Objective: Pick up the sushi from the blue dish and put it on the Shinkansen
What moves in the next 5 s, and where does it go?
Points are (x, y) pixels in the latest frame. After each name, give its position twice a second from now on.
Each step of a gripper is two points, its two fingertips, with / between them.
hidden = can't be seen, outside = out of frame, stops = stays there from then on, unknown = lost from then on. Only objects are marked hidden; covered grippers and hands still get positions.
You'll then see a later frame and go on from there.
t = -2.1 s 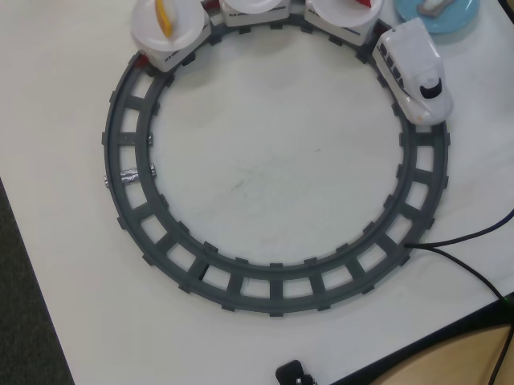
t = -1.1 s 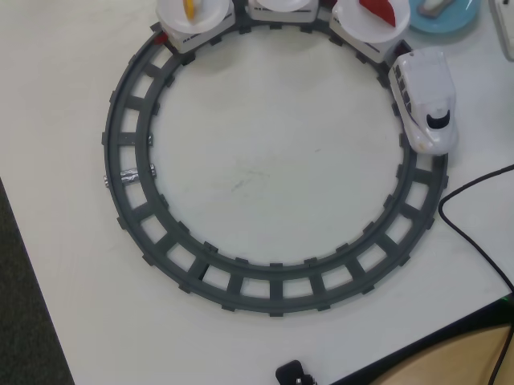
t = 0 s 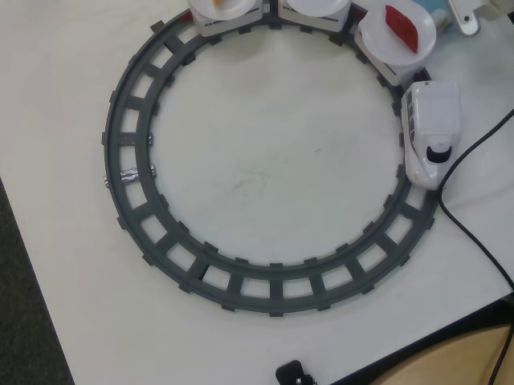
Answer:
white toy Shinkansen locomotive: (431, 133) (430, 148) (429, 163) (427, 177) (423, 191) (416, 204) (408, 217) (399, 229) (389, 241) (377, 251) (364, 261)
train car with white plate: (396, 41) (404, 53) (412, 64) (419, 76) (427, 88) (433, 102) (436, 116) (438, 130) (438, 144) (435, 159) (432, 174)
train car with white plate: (315, 2) (329, 5) (343, 9) (356, 13) (369, 20) (380, 29) (391, 38) (402, 47) (410, 57) (418, 69) (425, 83)
train car with white plate: (226, 2) (240, 2) (253, 1) (267, 0) (280, 0) (295, 0) (309, 1) (323, 3) (336, 6) (350, 11) (363, 18)
red tuna sushi: (402, 28) (409, 41) (417, 53) (420, 67) (431, 79) (436, 94) (439, 109) (441, 124) (442, 139) (439, 154) (435, 170)
yellow egg sushi: (220, 0) hidden hidden hidden hidden hidden hidden hidden (334, 0) (350, 0) (366, 3)
white robot gripper: (450, 4)/(456, 21) (447, 6)/(453, 24) (444, 7)/(450, 27) (442, 8)/(448, 28) (441, 6)/(448, 25) (441, 6)/(448, 24) (438, 7)/(444, 24) (435, 8)/(441, 21) outside outside outside

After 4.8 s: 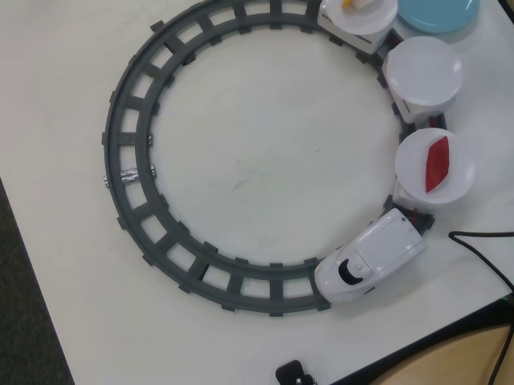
pink and white sushi: hidden hidden (451, 121) (459, 121) (470, 121) (464, 164) (447, 176) (439, 190) (432, 205) (423, 217) (409, 222)
white toy Shinkansen locomotive: (370, 257) (355, 265) (340, 274) (323, 278) (307, 282) (288, 285) (271, 286) (255, 283) (239, 281) (223, 278) (209, 271)
train car with white plate: (434, 168) (428, 183) (423, 198) (414, 212) (405, 225) (394, 238) (381, 249) (367, 258) (353, 266) (338, 274) (322, 278)
train car with white plate: (422, 77) (428, 91) (433, 105) (435, 120) (438, 135) (437, 150) (434, 165) (428, 180) (422, 194) (416, 208) (406, 220)
train car with white plate: (358, 14) (371, 22) (384, 30) (395, 40) (405, 51) (414, 63) (422, 75) (427, 88) (432, 102) (436, 116) (436, 131)
red tuna sushi: (437, 164) (431, 179) (426, 194) (417, 208) (408, 222) (397, 235) (385, 246) (370, 255) (355, 263) (340, 271) (324, 275)
yellow egg sushi: (360, 0) (375, 7) (390, 14) (402, 25) (413, 37) (422, 51) (430, 63) (435, 78) (439, 93) (443, 108) (444, 124)
white robot gripper: outside outside (442, 115)/(443, 131) (450, 115)/(451, 131) (461, 115)/(462, 131) (451, 156)/(451, 173) (427, 164)/(423, 180) (426, 180)/(422, 193) (425, 196)/(422, 207) (424, 209)/(421, 218) outside

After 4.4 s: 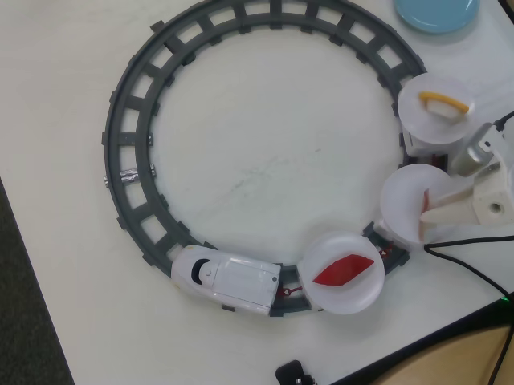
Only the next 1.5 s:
pink and white sushi: (426, 216) (412, 221) (399, 227) (388, 231)
white toy Shinkansen locomotive: (226, 279) (212, 272) (198, 265) (186, 259)
train car with white plate: (341, 273) (325, 277) (309, 281) (296, 284)
train car with white plate: (418, 205) (408, 218) (399, 231) (391, 241)
train car with white plate: (436, 113) (436, 128) (437, 143) (437, 155)
red tuna sushi: (344, 270) (327, 275) (310, 279) (297, 282)
yellow egg sushi: (443, 105) (444, 121) (444, 137) (444, 149)

